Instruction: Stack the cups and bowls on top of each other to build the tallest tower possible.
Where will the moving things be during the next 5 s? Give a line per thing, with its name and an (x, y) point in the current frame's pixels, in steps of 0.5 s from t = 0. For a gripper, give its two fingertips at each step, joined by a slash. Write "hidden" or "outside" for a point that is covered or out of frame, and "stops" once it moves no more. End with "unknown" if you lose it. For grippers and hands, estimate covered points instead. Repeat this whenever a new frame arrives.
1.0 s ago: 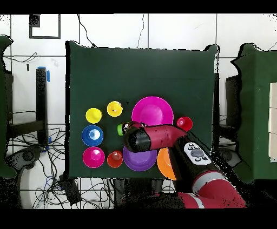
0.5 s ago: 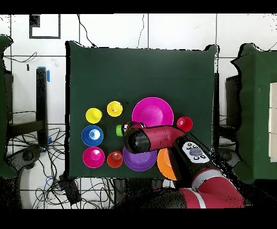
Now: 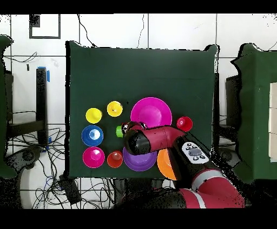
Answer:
large magenta bowl: (151, 117) (152, 117) (151, 116) (149, 114) (145, 112) (143, 111) (141, 111) (137, 114) (131, 114) (125, 113) (127, 113)
green cup: (122, 131) (122, 131) (122, 131) (122, 131) (122, 131) (122, 132) (122, 133) (123, 138) (121, 138) stops
gripper: (132, 122)/(134, 122) (133, 121)/(134, 121) (133, 120)/(134, 120) (131, 119)/(131, 119) (128, 117)/(128, 117) (128, 116)/(128, 116) (128, 116)/(128, 116) (126, 118)/(126, 118) (120, 118)/(120, 118) (114, 120)/(114, 120) (116, 121)/(116, 121)

